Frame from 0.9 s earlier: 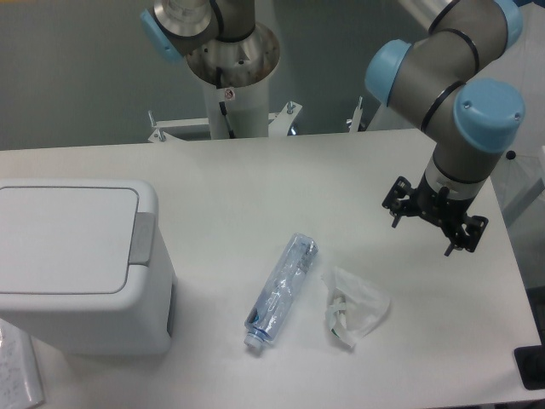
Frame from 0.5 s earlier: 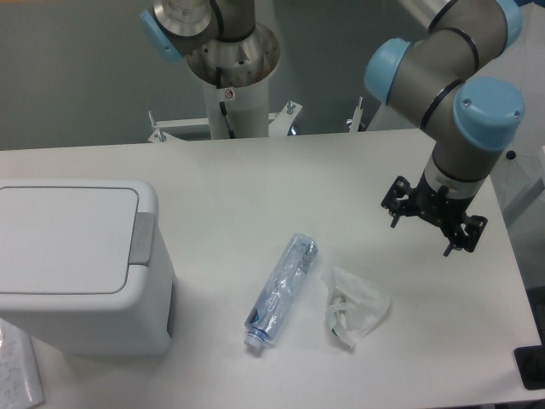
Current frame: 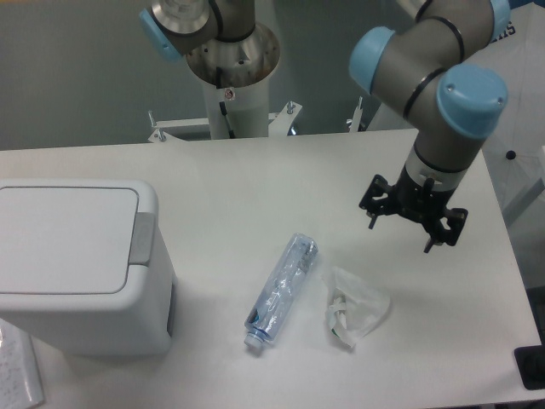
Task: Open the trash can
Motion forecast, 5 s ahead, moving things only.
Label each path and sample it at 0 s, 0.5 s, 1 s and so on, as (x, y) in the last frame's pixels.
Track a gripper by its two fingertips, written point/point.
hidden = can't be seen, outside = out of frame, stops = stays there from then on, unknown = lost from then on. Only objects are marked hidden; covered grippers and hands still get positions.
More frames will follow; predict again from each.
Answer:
white trash can lid: (66, 239) (66, 239) (66, 239) (66, 239) (66, 239) (66, 239) (66, 239) (66, 239) (66, 239) (66, 239) (45, 226)
gripper: (426, 247)/(375, 226) (384, 252)/(328, 239) (322, 267)/(262, 260) (251, 254)/(186, 240) (215, 252)/(151, 234) (215, 256)/(151, 239) (215, 257)/(152, 239) (216, 258)/(152, 240) (216, 261)/(153, 244) stops

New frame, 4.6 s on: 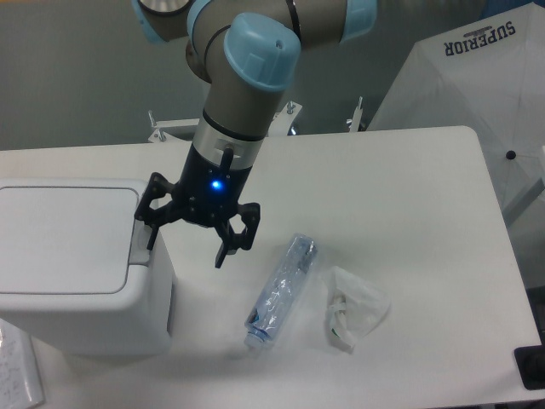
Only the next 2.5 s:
white trash can lid: (66, 239) (38, 222) (10, 204) (4, 204) stops
gripper: (215, 264)/(152, 247) (214, 265)/(152, 248) (214, 266)/(152, 249) (221, 262)/(153, 244) (293, 274)/(227, 263) (383, 277)/(321, 266)

